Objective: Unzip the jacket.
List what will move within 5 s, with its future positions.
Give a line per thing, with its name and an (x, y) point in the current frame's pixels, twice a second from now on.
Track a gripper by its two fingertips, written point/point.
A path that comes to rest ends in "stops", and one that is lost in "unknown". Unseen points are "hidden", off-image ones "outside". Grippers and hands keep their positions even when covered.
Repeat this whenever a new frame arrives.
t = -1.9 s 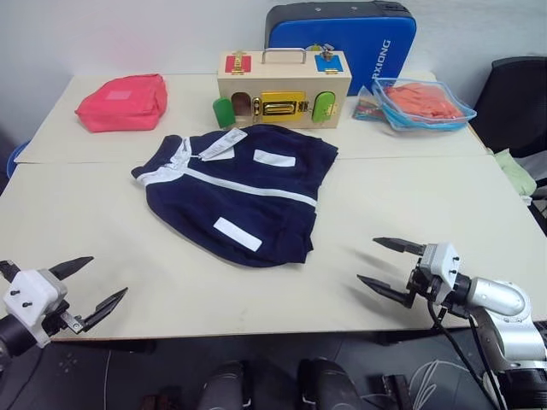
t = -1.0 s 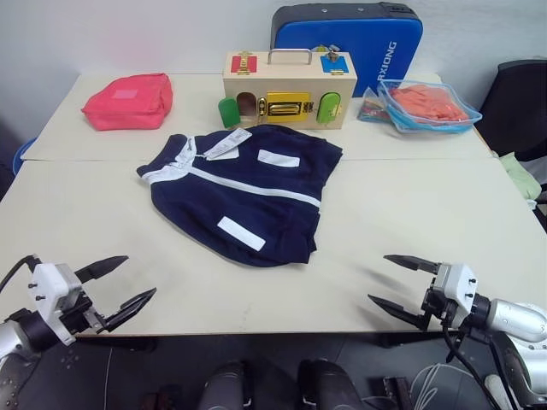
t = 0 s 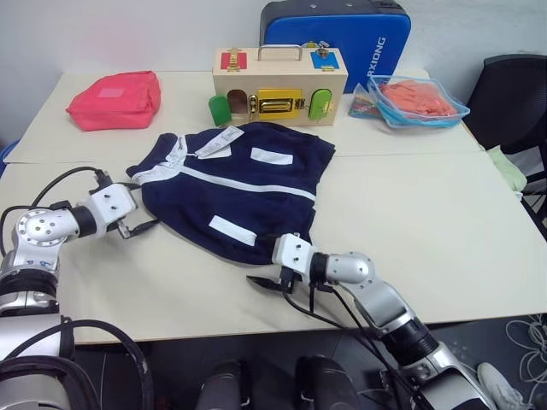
navy jacket with white zipper: (245, 192) (245, 192) (253, 190) (263, 193) (283, 228) (290, 250) (287, 257) (284, 260) (283, 260) (278, 260) (278, 260)
white paper hang tag: (225, 143) (225, 143) (232, 142) (234, 153) (248, 191) (253, 211) (252, 214) (247, 215) (244, 214) (239, 214) (237, 214)
left gripper: (145, 184)/(161, 220) (156, 182)/(169, 216) (177, 188)/(185, 215) (203, 223)/(209, 231) (230, 280)/(235, 289) (224, 304)/(230, 317) (191, 296)/(197, 317) (167, 249)/(181, 282) (163, 242)/(181, 279) (167, 243)/(184, 279) (188, 238)/(196, 274)
right gripper: (255, 238)/(246, 277) (273, 219)/(259, 255) (259, 229)/(256, 242) (309, 227)/(307, 234) (356, 269)/(354, 276) (376, 293)/(372, 312) (384, 290)/(375, 337) (292, 244)/(280, 273) (239, 239)/(235, 245) (218, 229)/(218, 233) (209, 225)/(211, 230)

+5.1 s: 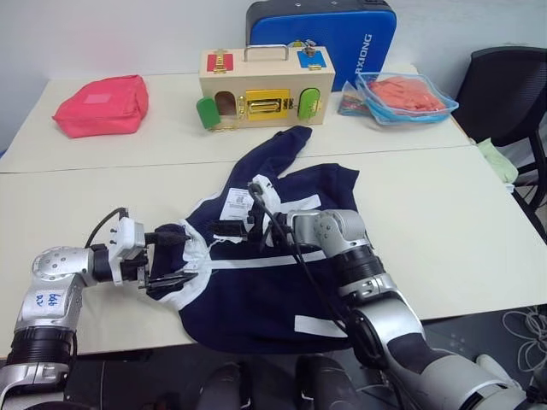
white paper hang tag: (237, 214) (235, 212) (236, 214) (234, 212) (223, 203) (220, 204) (232, 197) (256, 195) (285, 194) (256, 197) (244, 205)
left gripper: (192, 237)/(198, 273) (194, 242)/(200, 279) (193, 241)/(199, 278) (195, 238)/(201, 277) (198, 235)/(205, 273) (203, 236)/(209, 273) (217, 237)/(220, 272) (217, 238)/(221, 267) (215, 242)/(221, 267) (204, 245)/(209, 273) (195, 248)/(198, 276)
right gripper: (208, 225)/(210, 230) (212, 217)/(215, 223) (216, 223)/(218, 225) (218, 221)/(220, 223) (218, 215)/(220, 216) (224, 214)/(226, 216) (236, 208)/(238, 211) (256, 204)/(257, 207) (284, 203)/(285, 206) (256, 207)/(257, 209) (245, 215)/(247, 217)

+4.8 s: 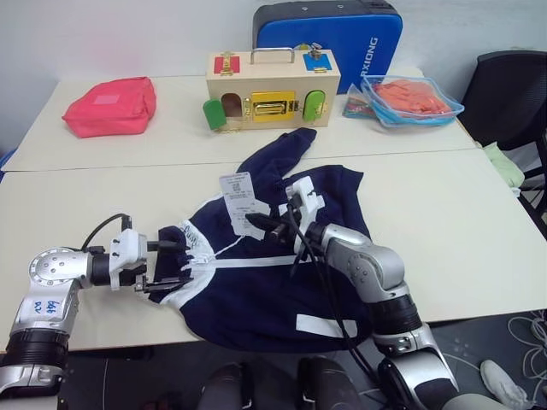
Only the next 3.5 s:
white paper hang tag: (244, 205) (244, 205) (252, 198) (281, 190) (364, 174) (412, 171) (430, 184) (435, 210)
left gripper: (191, 248)/(195, 278) (200, 249)/(203, 273) (203, 251)/(207, 273) (200, 253)/(204, 275) (195, 255)/(199, 276) (192, 258)/(197, 279) (186, 262)/(192, 285) (144, 272)/(157, 305)
right gripper: (244, 215)/(246, 217) (245, 214)/(247, 217) (253, 208)/(255, 210) (280, 200)/(282, 202) (361, 182)/(363, 185) (409, 179)/(411, 182) (418, 196)/(419, 199) (427, 218)/(424, 243)

